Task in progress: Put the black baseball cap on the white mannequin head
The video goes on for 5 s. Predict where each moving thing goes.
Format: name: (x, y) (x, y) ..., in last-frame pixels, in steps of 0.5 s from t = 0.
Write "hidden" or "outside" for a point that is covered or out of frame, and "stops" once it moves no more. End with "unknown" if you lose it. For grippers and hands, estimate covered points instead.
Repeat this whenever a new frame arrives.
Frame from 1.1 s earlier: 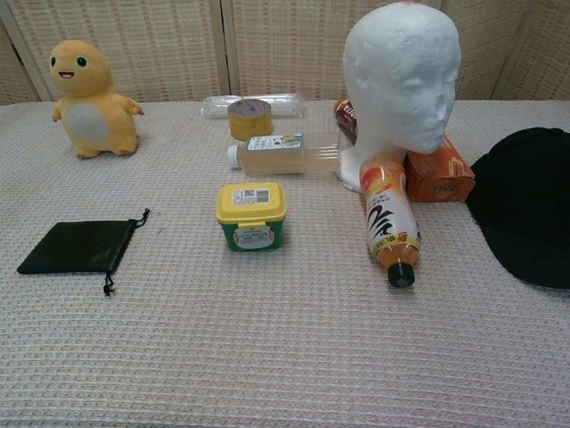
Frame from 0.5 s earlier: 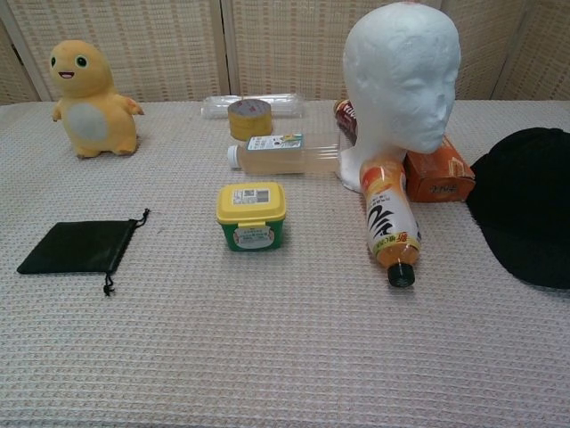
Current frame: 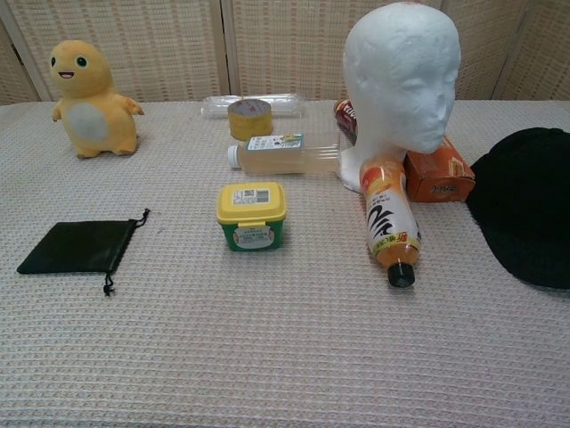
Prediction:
black baseball cap: (533, 207) (533, 207) (533, 206) (534, 199) (541, 171) (545, 142) (542, 124) (520, 79) (476, 25) (431, 12) (412, 37)

